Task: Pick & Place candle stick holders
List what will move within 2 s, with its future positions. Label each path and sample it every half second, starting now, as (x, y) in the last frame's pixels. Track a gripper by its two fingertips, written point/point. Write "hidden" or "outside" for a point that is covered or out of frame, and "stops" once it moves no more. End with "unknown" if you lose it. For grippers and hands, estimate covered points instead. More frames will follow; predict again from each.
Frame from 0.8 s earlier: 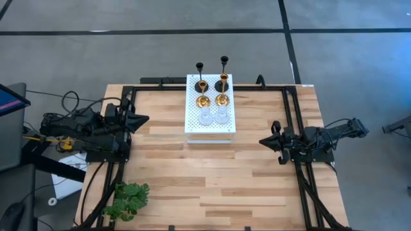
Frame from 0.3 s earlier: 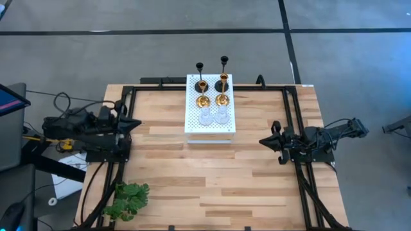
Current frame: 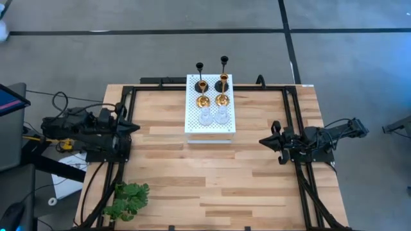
robot's left gripper: (141, 127)/(141, 128) (156, 150)/(156, 150) (161, 154)/(161, 155) stops

